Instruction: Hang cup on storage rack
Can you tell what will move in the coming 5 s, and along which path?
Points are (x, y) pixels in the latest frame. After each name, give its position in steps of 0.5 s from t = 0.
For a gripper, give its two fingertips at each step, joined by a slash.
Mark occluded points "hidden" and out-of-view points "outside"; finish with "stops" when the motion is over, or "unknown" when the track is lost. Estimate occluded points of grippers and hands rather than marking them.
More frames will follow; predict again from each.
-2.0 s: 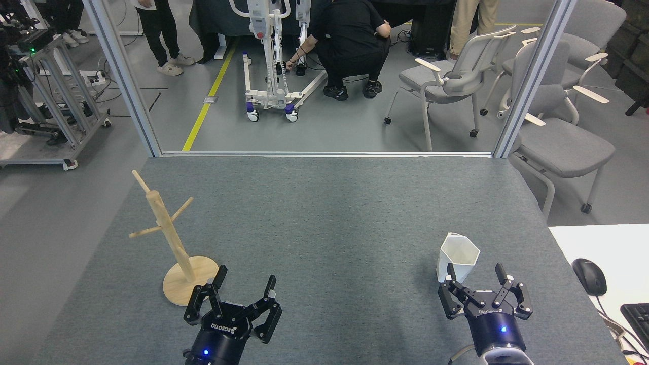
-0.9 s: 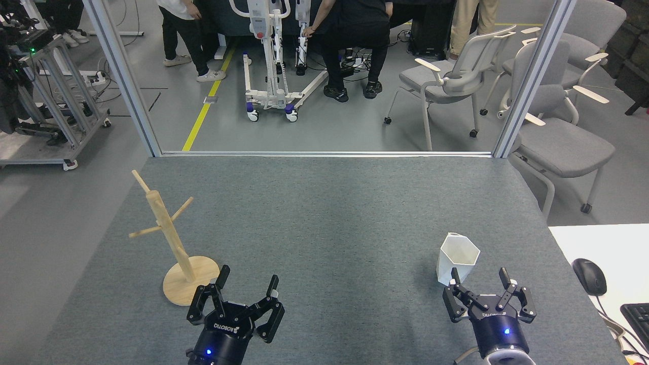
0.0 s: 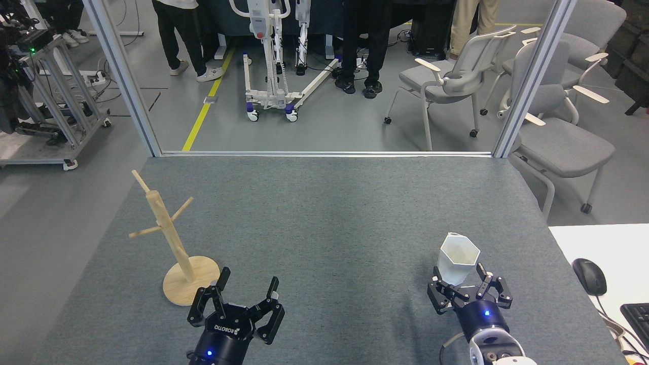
white hexagonal cup: (457, 260) (457, 260) (456, 257) (461, 252) (451, 222) (409, 211) (364, 203) (361, 192) (354, 195) (344, 204) (332, 208)
robot's left gripper: (230, 268)/(275, 277) (231, 268)/(275, 277) (230, 267)/(274, 275) (231, 264)/(275, 272) (232, 263)/(276, 271) (235, 259)/(279, 267) (270, 285)/(312, 298) (307, 281)/(350, 290) (311, 252)/(355, 260) (311, 233)/(355, 240) (311, 221)/(354, 229)
robot's right gripper: (478, 266)/(439, 270) (483, 258)/(444, 258) (473, 253)/(443, 254) (469, 250)/(454, 250) (459, 217)/(450, 218) (412, 209)/(404, 211) (369, 199)/(361, 200) (368, 178)/(360, 180) (360, 193)/(352, 194) (351, 198)/(342, 200) (341, 202)/(331, 203)

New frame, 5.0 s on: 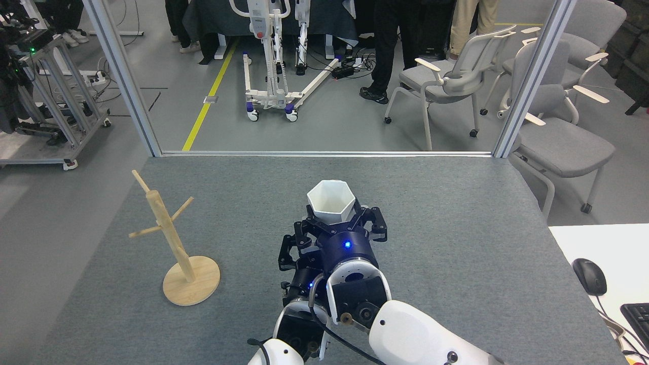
white hexagonal cup: (332, 208) (324, 212) (326, 212) (336, 221) (335, 227) (293, 281) (197, 300) (144, 278) (131, 272) (125, 270) (124, 261)
robot's left gripper: (311, 221)/(354, 229) (310, 213)/(352, 221) (327, 211)/(336, 212) (340, 223)/(344, 224) (339, 225)/(343, 226) (299, 277)/(303, 277) (187, 299)/(192, 298) (133, 272)/(139, 271) (118, 272)/(124, 271) (117, 269)/(123, 267) (113, 259)/(119, 258)
robot's right gripper: (341, 202)/(330, 204) (331, 209)/(318, 211) (346, 211)/(307, 218) (352, 195)/(303, 204) (418, 116)/(362, 123) (525, 212)/(483, 212) (534, 264)/(491, 261) (538, 264)/(494, 260) (522, 267)/(477, 264) (508, 266)/(463, 265) (509, 266)/(464, 265)

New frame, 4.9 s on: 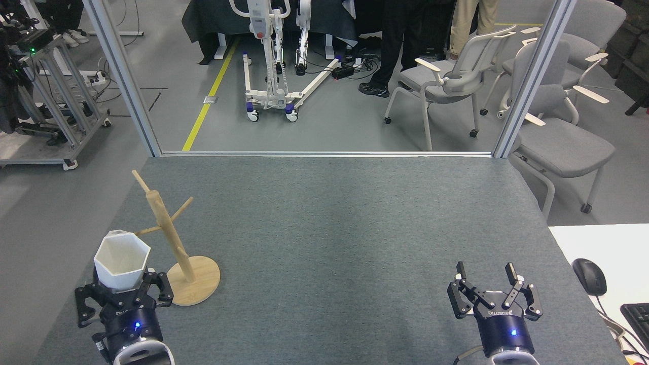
white hexagonal cup: (123, 262) (129, 257) (137, 256) (144, 256) (148, 258) (152, 256) stops
robot's left gripper: (113, 260)/(119, 259) (119, 255)/(125, 254) (126, 254)/(133, 253) (114, 260)/(164, 255) (118, 252)/(170, 249) (142, 272)/(192, 272) (190, 306)/(236, 308) (279, 261)/(323, 277) (261, 222)/(305, 230) (227, 232)/(272, 235) (224, 237)/(269, 239)
robot's right gripper: (509, 265)/(463, 265) (509, 266)/(464, 265) (509, 266)/(464, 265) (508, 265)/(463, 264) (508, 265)/(463, 264) (508, 265)/(463, 264) (509, 262)/(464, 261) (509, 264)/(462, 263) (513, 265)/(466, 263) (514, 259)/(469, 255) (515, 259)/(471, 253)

